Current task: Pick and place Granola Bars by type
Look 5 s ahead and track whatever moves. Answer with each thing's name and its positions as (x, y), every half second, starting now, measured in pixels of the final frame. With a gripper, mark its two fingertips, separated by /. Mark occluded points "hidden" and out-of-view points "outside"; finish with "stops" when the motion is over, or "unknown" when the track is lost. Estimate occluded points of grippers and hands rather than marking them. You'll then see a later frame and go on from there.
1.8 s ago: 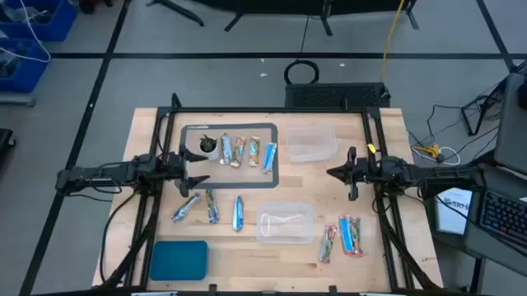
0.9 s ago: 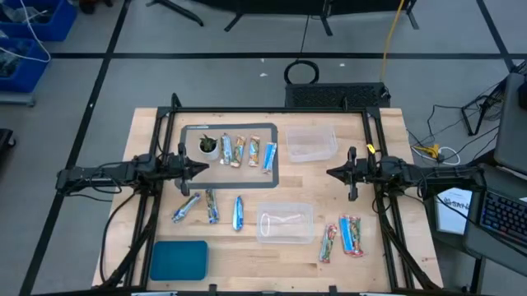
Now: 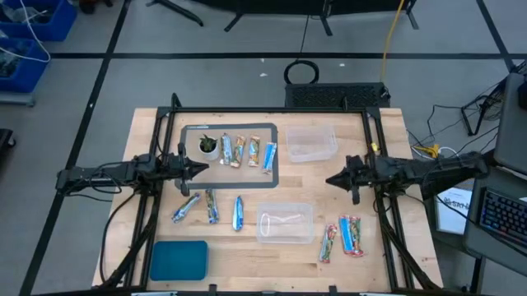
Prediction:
blue granola bar: (346, 234) (346, 234) (346, 234) (344, 233) (341, 229) (339, 227) (339, 227) (339, 227) (339, 227) (337, 223) (333, 217)
robot's right gripper: (327, 182)/(327, 182) (333, 215)/(333, 215) (353, 238)/(353, 237) (348, 232)/(355, 229) (338, 227)/(346, 224) (339, 213)/(346, 211) (336, 210)/(343, 207) (335, 213)/(342, 211) (336, 213)/(341, 211) (338, 212)/(339, 212) (334, 204)/(334, 204)

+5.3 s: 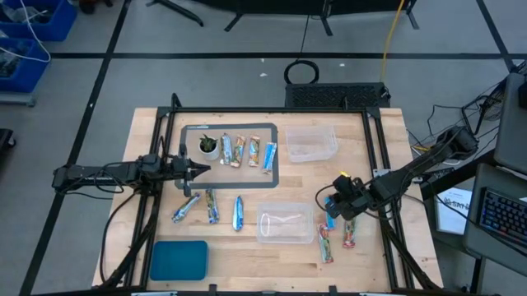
blue granola bar: (330, 214) (327, 204) (324, 195) (320, 185) (315, 185) (316, 183) (317, 189) (317, 196) (316, 204) (301, 217) (285, 227)
robot's right gripper: (330, 197)/(330, 197) (325, 185)/(325, 185) (324, 179)/(324, 179) (324, 178)/(324, 178) (319, 177)/(319, 177) (326, 173)/(326, 173) (331, 177)/(331, 177) (330, 185)/(330, 185) (323, 191)/(323, 191) (305, 205)/(305, 205) (287, 217)/(287, 217)

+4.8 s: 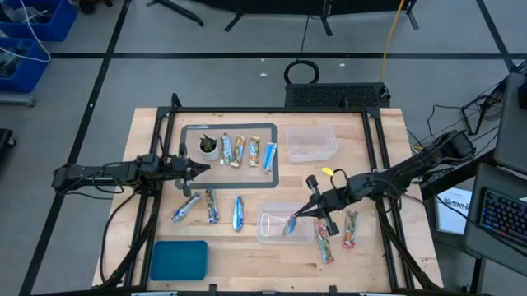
blue granola bar: (290, 225) (278, 229) (273, 226) stops
robot's right gripper: (294, 214)/(294, 214) (280, 221)/(280, 221) (276, 218)/(276, 218) (275, 215)/(275, 215) (275, 222)/(275, 222) (272, 225)/(272, 225) (272, 226)/(271, 223) (269, 221)/(268, 212) (268, 218)/(267, 209) (273, 231)/(270, 222) (271, 219)/(271, 211)

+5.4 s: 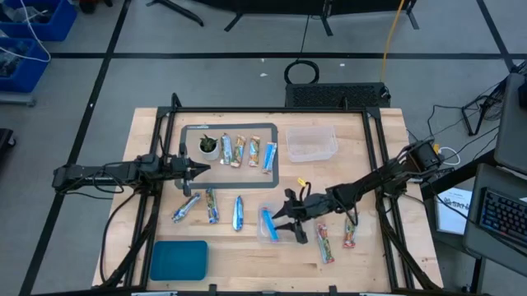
robot's right gripper: (274, 228)/(272, 219) (292, 234)/(291, 227) (324, 223)/(326, 220) (352, 220)/(355, 218) (360, 221)/(365, 219) (358, 221)/(368, 216) (353, 216)/(362, 213) (347, 221)/(356, 218) (350, 220)/(356, 218) stops

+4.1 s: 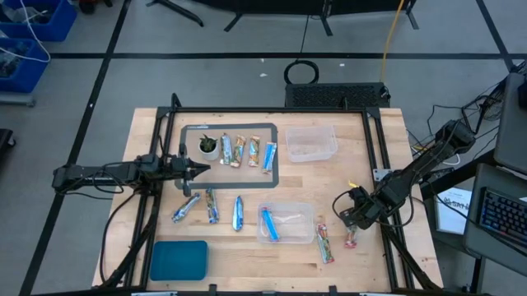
green and red granola bar: (352, 229) (350, 227) (348, 225) (344, 222) (334, 216) (325, 212) (318, 213) (316, 217) (309, 223) (295, 225) (291, 226)
robot's right gripper: (350, 220)/(355, 218) (352, 219)/(355, 218) (352, 217)/(353, 217) (342, 212)/(343, 212) (334, 204)/(334, 204) (326, 199)/(326, 199) (320, 202)/(320, 202) (322, 204)/(322, 204) (316, 213)/(316, 213) (297, 217)/(297, 216) (294, 215)/(294, 215)

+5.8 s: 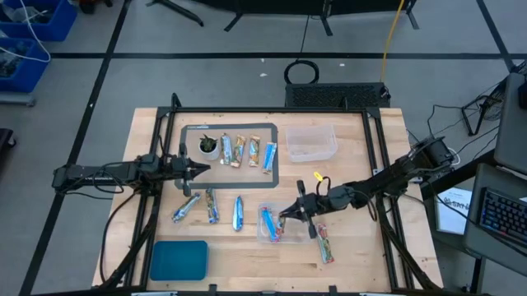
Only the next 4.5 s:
robot's right gripper: (280, 214)/(280, 214) (278, 216)/(278, 216) (278, 221)/(278, 221) (279, 223)/(279, 223) stops

